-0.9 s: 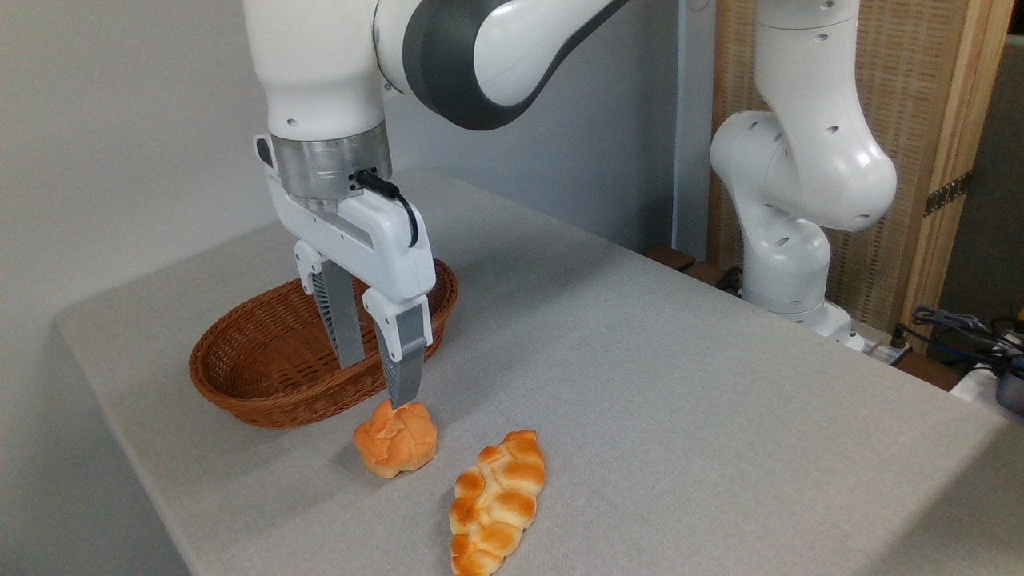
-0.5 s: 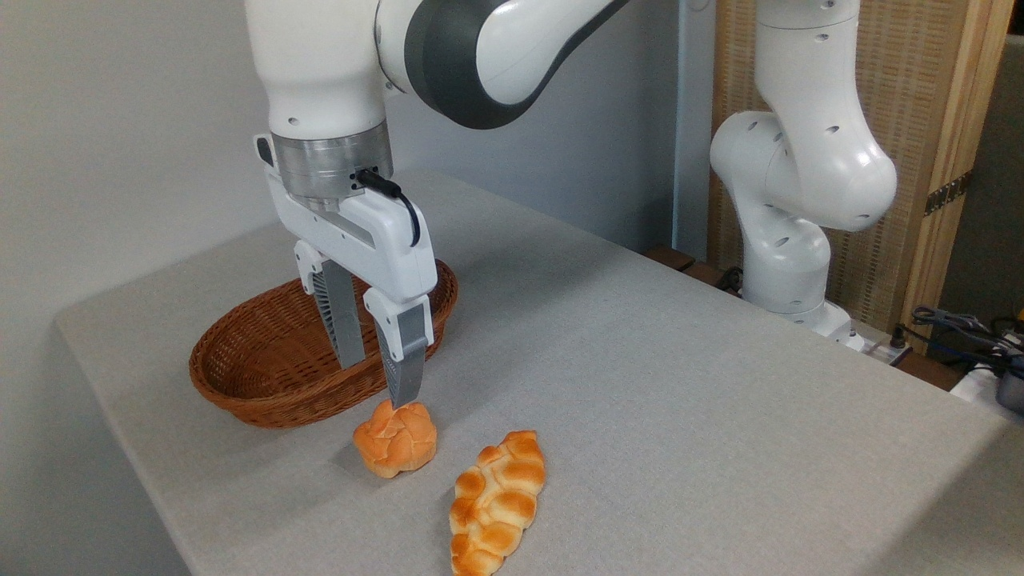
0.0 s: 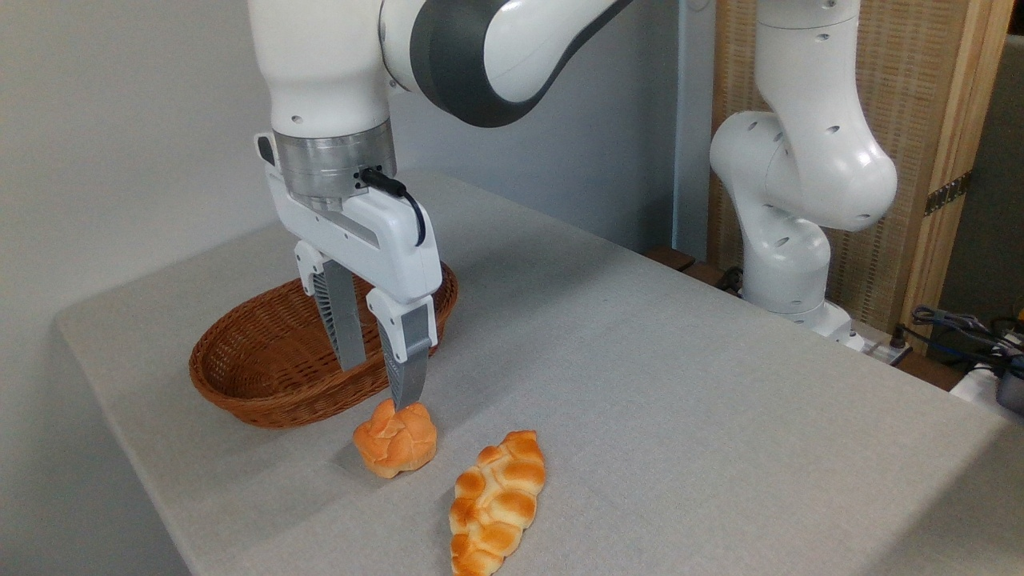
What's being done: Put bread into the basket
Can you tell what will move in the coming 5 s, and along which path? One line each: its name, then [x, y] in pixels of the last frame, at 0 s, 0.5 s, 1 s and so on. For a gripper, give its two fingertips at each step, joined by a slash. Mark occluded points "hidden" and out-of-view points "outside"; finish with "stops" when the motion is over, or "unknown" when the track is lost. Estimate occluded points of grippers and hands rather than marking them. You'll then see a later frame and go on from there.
robot gripper: [354, 366]/[403, 410] [354, 368]/[403, 410] [354, 368]/[403, 410] [354, 368]/[403, 410] [354, 368]/[403, 410] [365, 380]/[422, 420] [427, 427]/[495, 467] [458, 467]/[530, 505] [446, 484]/[518, 524] [444, 492]/[516, 532] [449, 494]/[520, 534]

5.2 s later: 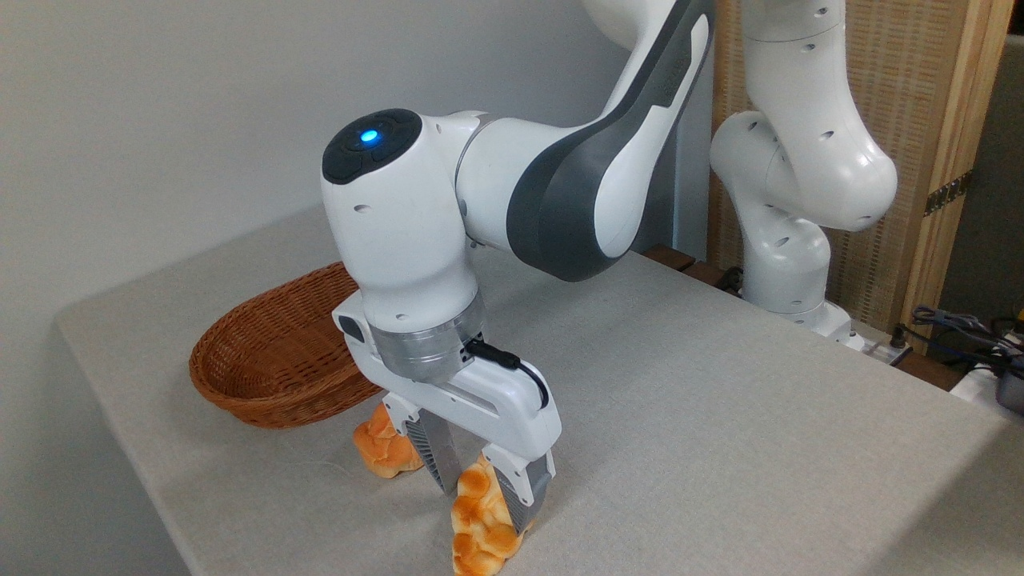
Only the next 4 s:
braided bread loaf: [496, 504] [492, 505] [490, 508] [467, 482] [406, 415] [346, 348] [322, 315] [333, 338] [337, 364]
robot gripper: [451, 494]/[522, 534] [455, 496]/[523, 535] [457, 498]/[518, 535] [437, 472]/[484, 502] [381, 406]/[419, 434] [325, 341]/[354, 365] [299, 302]/[330, 335] [300, 296]/[334, 340] [298, 316]/[339, 364]

